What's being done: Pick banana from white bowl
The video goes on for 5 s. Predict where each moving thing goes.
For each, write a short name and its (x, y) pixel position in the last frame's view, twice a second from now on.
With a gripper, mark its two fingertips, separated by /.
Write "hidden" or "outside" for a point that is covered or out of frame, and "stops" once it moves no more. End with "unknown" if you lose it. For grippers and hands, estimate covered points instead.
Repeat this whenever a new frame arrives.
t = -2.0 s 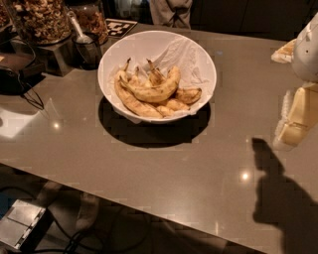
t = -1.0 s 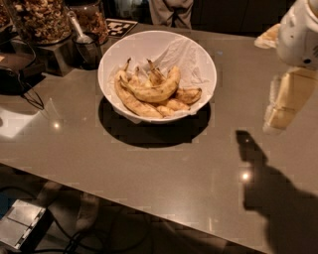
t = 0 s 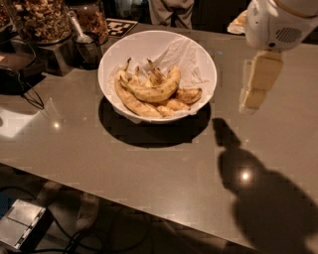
robot gripper: (245, 111)/(229, 30) (224, 100)/(203, 25) (206, 93)/(180, 24) (202, 91)/(177, 23) (187, 85)/(164, 27) (176, 82)/(154, 35) (171, 84)/(154, 45) (172, 87)/(157, 53) (172, 88)/(159, 58) (174, 91)/(161, 62) (176, 97)/(163, 68)

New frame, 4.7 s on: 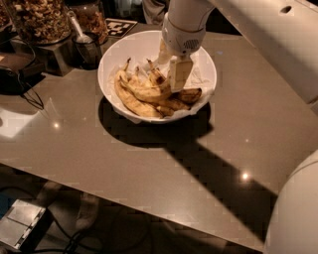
spotted yellow banana: (155, 90) (154, 90) (154, 90) (153, 89) (152, 87) (158, 83) (162, 80) (165, 76) (166, 73) (172, 73) (181, 78)
robot gripper: (175, 93)/(162, 63) (177, 99)/(164, 71) (176, 99)/(165, 74) (174, 96)/(165, 76) (172, 95)/(164, 76) (177, 88)/(171, 71) (178, 82)/(173, 65) (179, 76)/(175, 60) (180, 75)/(177, 57) (185, 78)/(184, 57) (192, 85)/(193, 62)

